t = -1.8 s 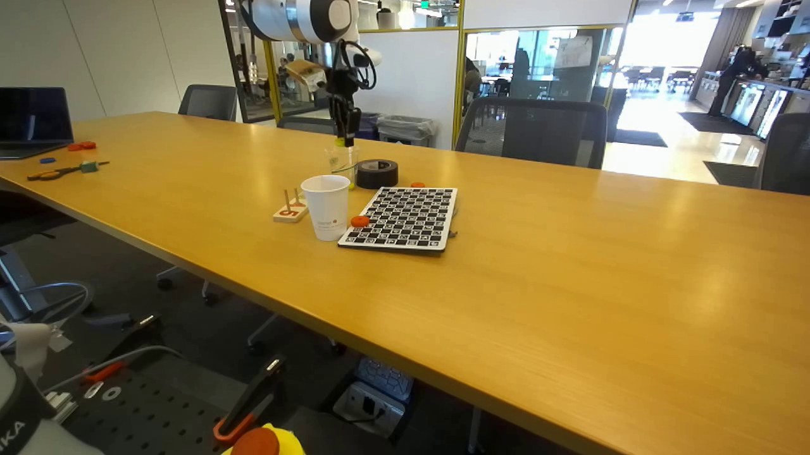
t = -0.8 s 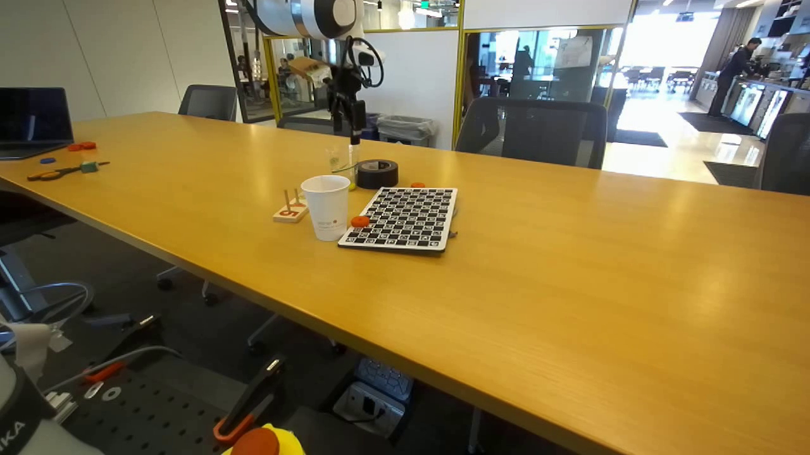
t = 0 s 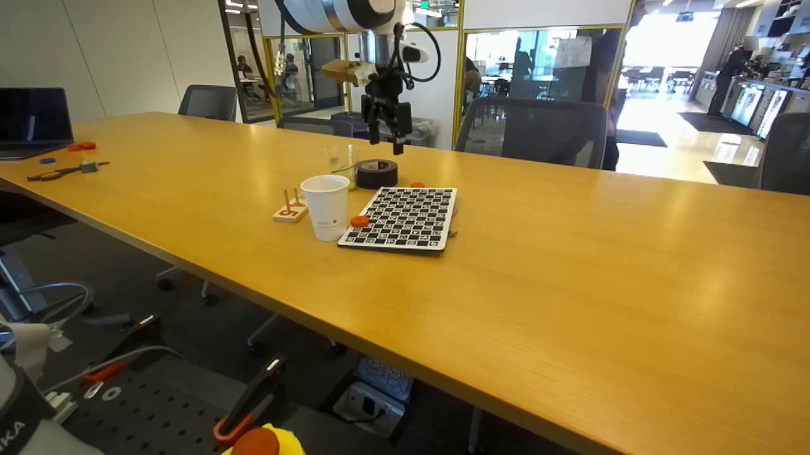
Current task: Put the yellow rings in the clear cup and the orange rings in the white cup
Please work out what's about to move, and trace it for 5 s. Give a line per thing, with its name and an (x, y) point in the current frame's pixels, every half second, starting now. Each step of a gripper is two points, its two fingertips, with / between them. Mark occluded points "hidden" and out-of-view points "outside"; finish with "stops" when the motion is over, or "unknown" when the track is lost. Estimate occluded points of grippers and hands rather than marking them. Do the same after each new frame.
orange ring: (359, 221) (359, 221) (359, 221) (359, 221) (359, 221) (359, 221) (360, 222) (362, 222) (376, 205) (385, 173) (362, 153)
gripper: (398, 153)/(376, 145) (398, 189)/(369, 179) (391, 211)/(360, 200) (383, 220)/(353, 209) (380, 225)/(349, 214) (379, 229)/(349, 217) (379, 229)/(350, 217) (374, 227)/(360, 222) (383, 216)/(371, 211) (402, 170)/(391, 166) (369, 153)/(360, 149)

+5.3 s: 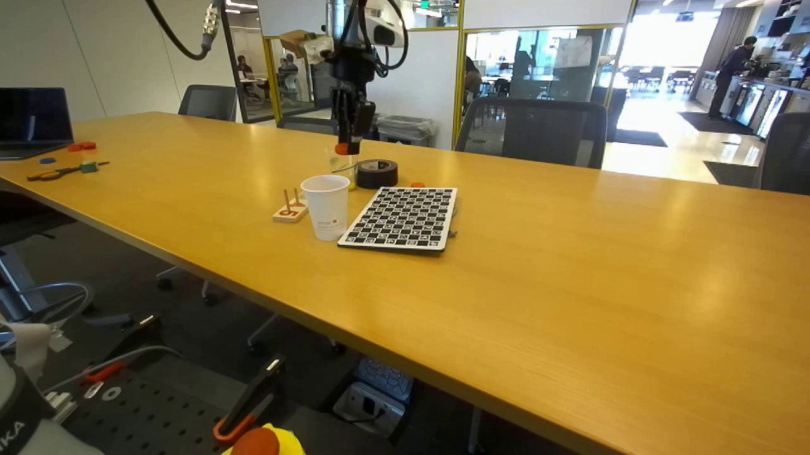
orange ring: (343, 149) (325, 160) (316, 166) hidden hidden hidden hidden hidden hidden hidden hidden
gripper: (354, 154)/(346, 148) (335, 167)/(326, 159) (327, 174)/(318, 165) (348, 172)/(333, 154) (400, 151)/(380, 138) (428, 164)/(398, 158) (445, 165)/(411, 163) (445, 169)/(411, 167) (440, 178)/(408, 175) (440, 183)/(408, 180) (437, 186)/(406, 183)

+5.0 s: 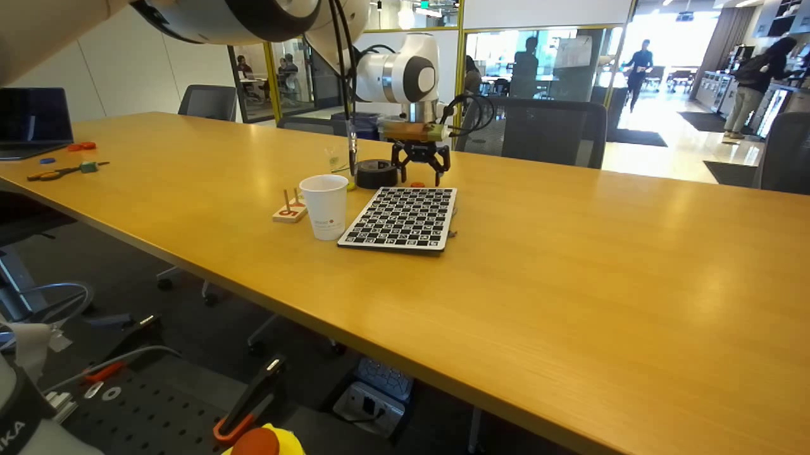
orange ring: (418, 186) (419, 184) (420, 183) (413, 170) (401, 151) (387, 153) (372, 164) (355, 166) (337, 170) (324, 174) hidden
gripper: (437, 186)/(406, 183) (432, 189)/(409, 187) (427, 190)/(413, 188) (428, 168)/(414, 166) (414, 147)/(400, 145) (395, 159)/(382, 156) (382, 171)/(369, 167) (365, 169)/(352, 165) (346, 177)/(333, 172) (333, 180)/(321, 175) (338, 180)/(313, 170)

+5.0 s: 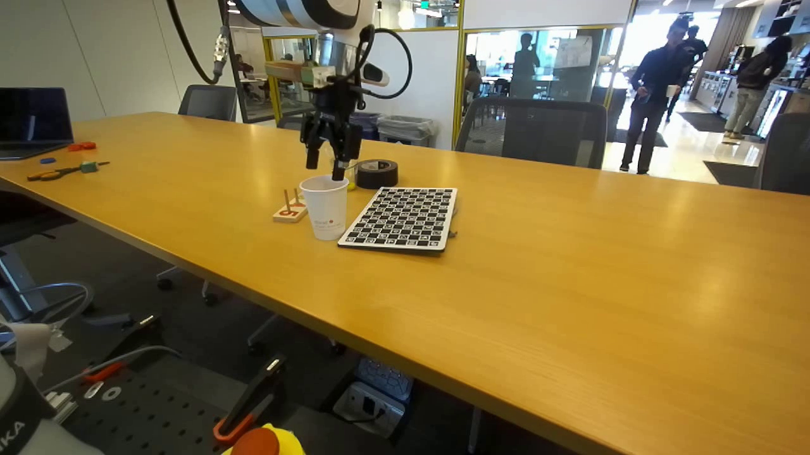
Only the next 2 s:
gripper: (338, 180)/(313, 170) (357, 155)/(325, 145) (325, 107)/(290, 98) (280, 68)/(245, 70) (266, 80)/(234, 80)

